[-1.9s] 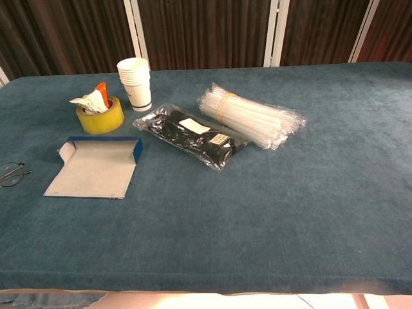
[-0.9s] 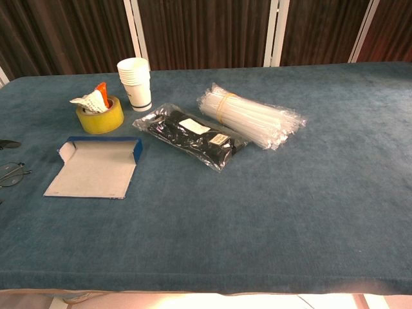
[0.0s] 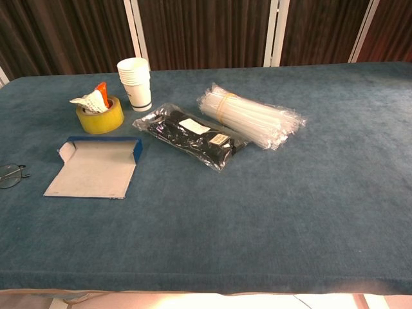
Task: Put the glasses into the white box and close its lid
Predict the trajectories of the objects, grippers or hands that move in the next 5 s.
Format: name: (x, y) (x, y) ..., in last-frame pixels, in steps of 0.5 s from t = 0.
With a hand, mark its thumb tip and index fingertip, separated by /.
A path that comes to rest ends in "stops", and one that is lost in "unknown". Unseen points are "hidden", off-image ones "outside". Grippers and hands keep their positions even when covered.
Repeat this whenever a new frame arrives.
wire-rimmed glasses: (6, 176) (5, 181) (5, 196) (5, 199) (3, 199) (3, 187) (38, 157) (86, 151) (96, 151) stops
five-fingered robot hand: outside outside outside outside outside outside (46, 146)/(48, 142) (85, 147)/(87, 143) (96, 148)/(98, 144) (92, 150)/(99, 131) (79, 156)/(93, 128)

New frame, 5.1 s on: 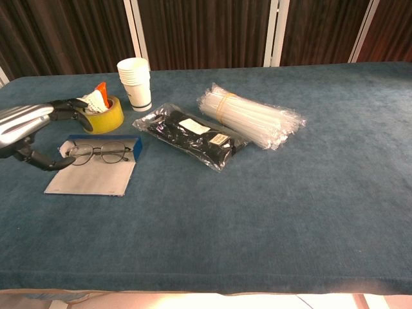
wire-rimmed glasses: (98, 153) (98, 153) (98, 153) (99, 151) (100, 151) (104, 149) (108, 150) (113, 153) hidden hidden hidden
blue box with white lining: (95, 165) (95, 165) (96, 164) (97, 162) (99, 159) (105, 151) (105, 152) (109, 155) (114, 153) stops
five-fingered robot hand: (75, 158)/(91, 130) (58, 200)/(82, 167) (68, 200)/(86, 176) (71, 195)/(87, 173) (76, 187)/(88, 171) (88, 171)/(92, 164) (89, 163)/(90, 157) (94, 150)/(93, 144) (103, 143)/(102, 135) (106, 138)/(104, 131) (103, 137)/(113, 117)

